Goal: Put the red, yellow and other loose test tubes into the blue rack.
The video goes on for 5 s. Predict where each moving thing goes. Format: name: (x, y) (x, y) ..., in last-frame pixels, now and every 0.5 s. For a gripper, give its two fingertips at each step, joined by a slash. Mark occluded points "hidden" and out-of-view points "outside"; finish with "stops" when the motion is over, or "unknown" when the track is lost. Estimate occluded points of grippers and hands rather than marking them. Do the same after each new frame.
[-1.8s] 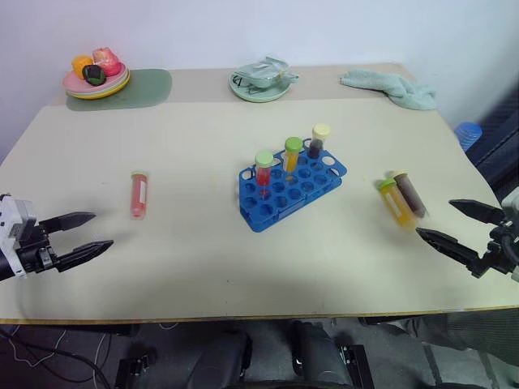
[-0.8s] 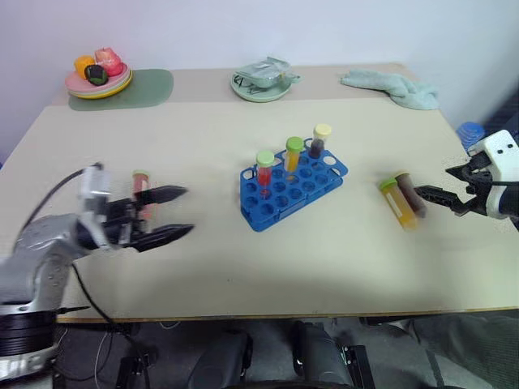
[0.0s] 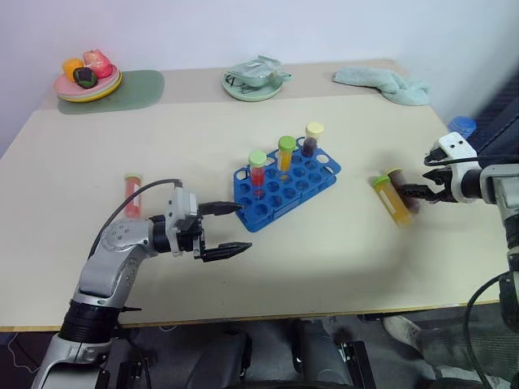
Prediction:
dark brown tube with cream cap: (404, 191) (403, 190) (408, 186) (369, 154) (340, 138) (324, 141) (315, 143) (318, 146) (319, 153) (322, 157) (323, 158)
yellow tube with green cap: (392, 201) (388, 201) (382, 202) (380, 200) (380, 197) (381, 193) (378, 192) (376, 192) (378, 193) (382, 194) (384, 194)
red tube with pale green cap: (133, 197) (132, 197) (132, 197) (131, 197) (126, 199) (121, 201) (119, 202) (118, 203) (119, 203) (123, 201) (125, 199)
left gripper: (243, 206)/(252, 244) (245, 205)/(253, 241) (246, 201)/(255, 238) (242, 198)/(253, 234) (234, 197)/(246, 232) (223, 196)/(237, 230) (221, 195)/(235, 229) (222, 193)/(236, 227) (222, 192)/(237, 227) (237, 193)/(250, 227) (257, 192)/(268, 227)
right gripper: (422, 175)/(397, 189) (412, 174)/(389, 188) (408, 176)/(393, 186) (372, 141)/(355, 151) (348, 124)/(328, 130) (334, 130)/(315, 131) (325, 131)/(308, 132) (327, 136)/(310, 136) (331, 142)/(300, 144) (363, 130)/(328, 141) (392, 133)/(361, 162)

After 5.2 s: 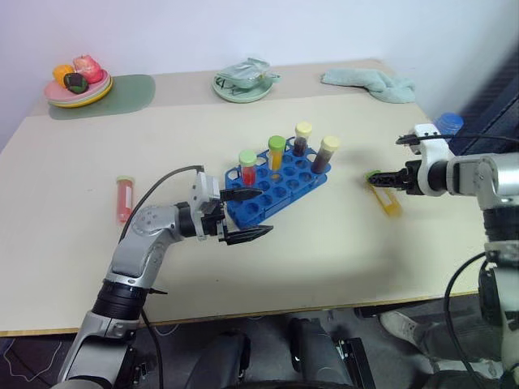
yellow tube with green cap: (384, 194) (385, 198) (384, 203) (356, 193) (325, 176) (293, 160) (290, 159) (287, 160) (289, 160) stops
left gripper: (264, 191)/(273, 227) (261, 193)/(272, 229) (260, 194)/(271, 231) (254, 193)/(264, 229) (246, 191)/(257, 224) (238, 188)/(250, 220) (237, 189)/(249, 222) (235, 188)/(248, 221) stops
right gripper: (397, 142)/(367, 179) (387, 159)/(363, 187) (380, 186)/(366, 199) (357, 176)/(340, 186) (330, 160)/(311, 166) (303, 143)/(282, 146) (301, 144)/(280, 147) (299, 146)/(277, 148) (301, 146)/(280, 149) stops

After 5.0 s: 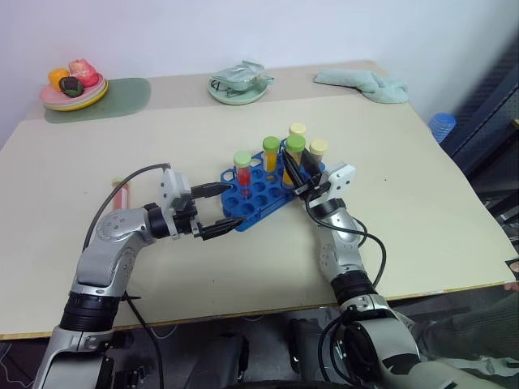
dark brown tube with cream cap: (315, 160) (313, 162) (315, 161) (317, 161) (320, 162) (327, 163) (325, 162) (321, 160) (332, 164) stops
yellow tube with green cap: (292, 162) (288, 170) (290, 176) (292, 176) (295, 176) (301, 177) (300, 176) (295, 175) (306, 177) stops
red tube with pale green cap: (120, 202) (120, 202) (121, 201) hidden (123, 199) (124, 196) (122, 198) (151, 179) (232, 165) (272, 170) (272, 173)
left gripper: (233, 186)/(246, 218) (232, 186)/(246, 218) (228, 180)/(242, 211) (160, 153)/(184, 164) (126, 163)/(134, 169) (116, 188)/(136, 189) (116, 193)/(129, 190) (152, 165)/(161, 170) (235, 148)/(247, 160) (275, 152)/(287, 166) (276, 154)/(289, 167)
right gripper: (303, 148)/(283, 150) (298, 158)/(277, 160) (300, 149)/(273, 164) (331, 159)/(306, 189) (346, 162)/(335, 206) (333, 156)/(324, 201) (332, 155)/(321, 199) (331, 156)/(319, 199) (349, 177)/(331, 212) (373, 196)/(346, 227) (375, 196)/(346, 225)

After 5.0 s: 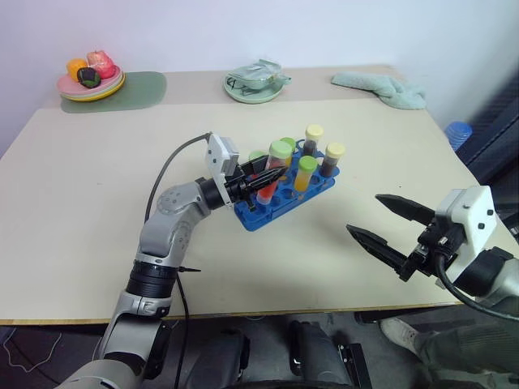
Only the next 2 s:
red tube with pale green cap: (272, 173) (280, 179) (282, 178) (285, 177) (278, 180)
left gripper: (276, 154)/(289, 167) (281, 161)/(294, 173) (283, 160)/(297, 173) (285, 160)/(298, 172) (277, 164)/(291, 177)
right gripper: (375, 196)/(346, 225) (371, 203)/(342, 233) (369, 204)/(341, 236) (369, 205)/(342, 237) (371, 195)/(343, 227)

